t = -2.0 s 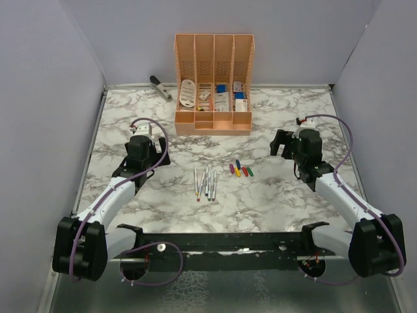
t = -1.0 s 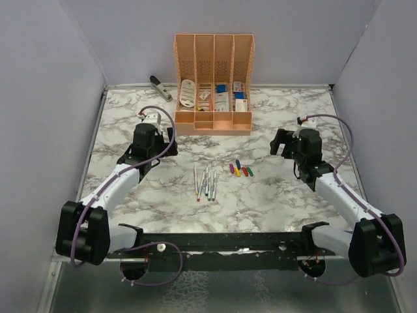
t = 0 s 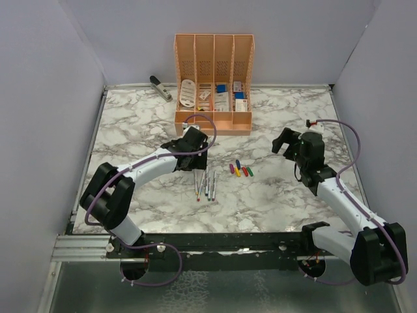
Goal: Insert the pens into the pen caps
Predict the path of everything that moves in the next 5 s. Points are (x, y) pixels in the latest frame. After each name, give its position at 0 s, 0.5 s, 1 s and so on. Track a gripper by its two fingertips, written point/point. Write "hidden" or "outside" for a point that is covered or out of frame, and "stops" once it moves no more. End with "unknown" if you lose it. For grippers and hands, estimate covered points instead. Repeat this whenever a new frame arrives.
white pen with yellow end: (196, 180) (196, 180) (196, 180) (196, 180) (193, 181) (189, 181) (186, 182) (186, 182) (186, 182) (186, 182) (188, 178)
robot's left gripper: (181, 163)/(201, 164) (183, 171)/(197, 172) (186, 175)/(200, 176) (186, 179)/(199, 179) (183, 188)/(193, 188) (182, 190)/(192, 191) (181, 187)/(189, 187) (185, 184)/(189, 184) (186, 185)/(188, 185) (186, 185)/(188, 185) (188, 179)/(190, 180)
robot's right gripper: (275, 140)/(296, 147) (273, 142)/(294, 148) (273, 143)/(293, 149) (273, 145)/(294, 152) (274, 145)/(294, 151) (274, 146)/(294, 153) (275, 148)/(295, 155) (276, 149)/(295, 157) (276, 150)/(296, 157) (275, 151)/(295, 159) (272, 152)/(287, 156)

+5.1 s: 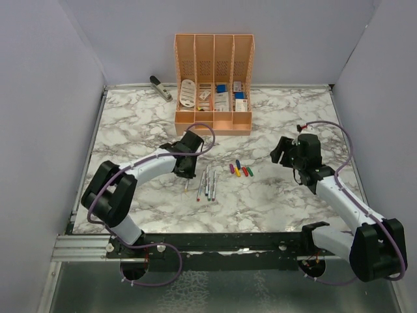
white pen with yellow end: (188, 177) (193, 164) (197, 160) (198, 160) (199, 160) (199, 160) (199, 161) (198, 161) (199, 160) (206, 157) (222, 155)
yellow pen cap: (237, 172) (237, 172) (237, 172) (237, 172) (237, 172) (237, 172) (237, 172) (237, 171) (237, 168) (235, 149) (239, 135)
robot's left gripper: (188, 177)/(190, 177) (192, 164)/(194, 165) (198, 160)/(200, 160) (201, 160)/(203, 160) (200, 161)/(203, 162) (200, 162)/(202, 162) (200, 162)/(202, 163) (200, 163)/(202, 164) (200, 163)/(202, 164) (208, 160)/(209, 161) (227, 156)/(229, 157)
robot's right gripper: (272, 153)/(284, 155) (253, 158)/(261, 157) (243, 164)/(249, 162) (237, 169)/(242, 167) (236, 170)/(240, 168) (237, 173)/(241, 171) (235, 173)/(239, 171) (235, 170)/(236, 170) (236, 170)/(237, 169) (232, 138)/(233, 138) (239, 127)/(240, 127)

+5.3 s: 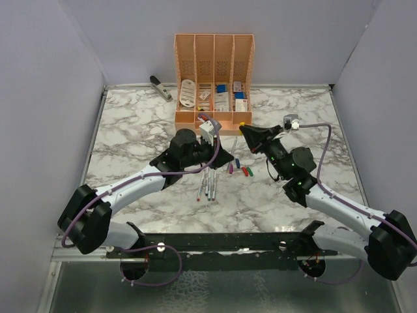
white pen with yellow end: (232, 153) (233, 152) (233, 152) (233, 153) (233, 153) (232, 152) (232, 149) (232, 146) (230, 143) (229, 142) (222, 138)
yellow pen cap: (242, 127) (242, 125) (241, 125) (240, 127) (238, 129) (236, 131) (235, 130) (234, 129) (233, 126) (231, 126) (224, 122)
robot's left gripper: (232, 156)/(234, 157) (234, 154)/(235, 155) (234, 153)/(235, 155) (233, 155)/(235, 157) (232, 155)/(234, 156) (232, 154)/(234, 156) (232, 148)/(234, 149) (232, 144)/(233, 145) (230, 142)/(231, 143) (228, 141)/(230, 142) (223, 136)/(224, 137)
robot's right gripper: (242, 126)/(243, 125) (241, 124)/(242, 123) (241, 124)/(242, 123) (239, 126)/(240, 125) (238, 127)/(239, 127) (236, 129)/(237, 128) (235, 129)/(236, 129) (234, 126)/(235, 126) (233, 126)/(234, 126) (230, 126)/(231, 126) (224, 126)/(229, 123)

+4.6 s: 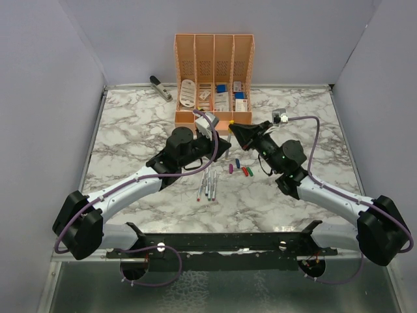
white pen with yellow end: (229, 142) (218, 140) (196, 150) (189, 153) (184, 154) stops
yellow pen cap: (231, 126) (219, 124) (198, 135) hidden hidden hidden hidden (183, 142) stops
robot's left gripper: (228, 141)/(230, 142) (220, 138)/(222, 139) (196, 154)/(198, 154) (187, 153)/(189, 153) (185, 154)/(186, 154) (179, 152)/(187, 152) (178, 147)/(184, 147) (194, 171)/(200, 172) (195, 180)/(202, 181) (196, 183)/(203, 184) (196, 187)/(202, 189)
robot's right gripper: (230, 126)/(231, 126) (225, 124)/(232, 121) (236, 120)/(248, 117) (238, 129)/(250, 128) (239, 133)/(251, 132) (235, 133)/(255, 131) (240, 132)/(261, 132) (252, 139)/(270, 142) (251, 142)/(269, 145) (251, 145)/(269, 149) (251, 146)/(269, 149)

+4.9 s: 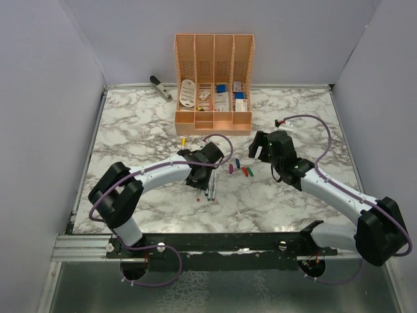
white pen with red end: (201, 185) (201, 185) (201, 186) (201, 186) (201, 186) (193, 180) (193, 160) (198, 151) stops
robot's left gripper: (196, 187)/(202, 188) (196, 189)/(202, 191) (197, 189)/(202, 191) (199, 190)/(202, 191) (200, 191)/(201, 191) (192, 186)/(194, 187) (192, 161)/(194, 161) (198, 152)/(200, 152) stops
robot's right gripper: (251, 146)/(269, 149) (250, 147)/(268, 150) (250, 147)/(268, 150) (250, 147)/(267, 151) (249, 145)/(267, 149) (252, 153)/(258, 154) (251, 161)/(257, 160) (252, 166)/(257, 166) (247, 168)/(252, 168) (241, 169)/(247, 168) (239, 170)/(246, 169)

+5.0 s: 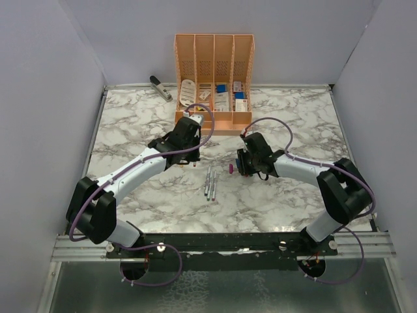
white pen with red end: (197, 152) (197, 152) (197, 153) (197, 154) (196, 155) (196, 155) (195, 155) (197, 152) (209, 150) (224, 151) (235, 149)
red pen cap: (245, 171) (245, 171) (245, 171) (245, 171) (245, 171) (245, 171) (243, 170) hidden (246, 121) stops
robot's left gripper: (197, 154)/(198, 155) (197, 155)/(199, 155) (197, 156)/(199, 156) (197, 156)/(198, 156) (196, 158)/(198, 158) (196, 157)/(198, 158) (195, 158)/(197, 158) (196, 156)/(198, 157) (207, 155)/(209, 155) (232, 157)/(233, 158) (235, 153)/(236, 154)
robot's right gripper: (239, 170)/(246, 169) (239, 171)/(245, 169) (240, 169)/(245, 168) (241, 169)/(247, 168) (242, 170)/(248, 169) (243, 171)/(248, 170) (240, 168)/(243, 168) (242, 165)/(244, 164) (243, 123)/(245, 122) (239, 118)/(241, 117) (241, 119)/(243, 118)

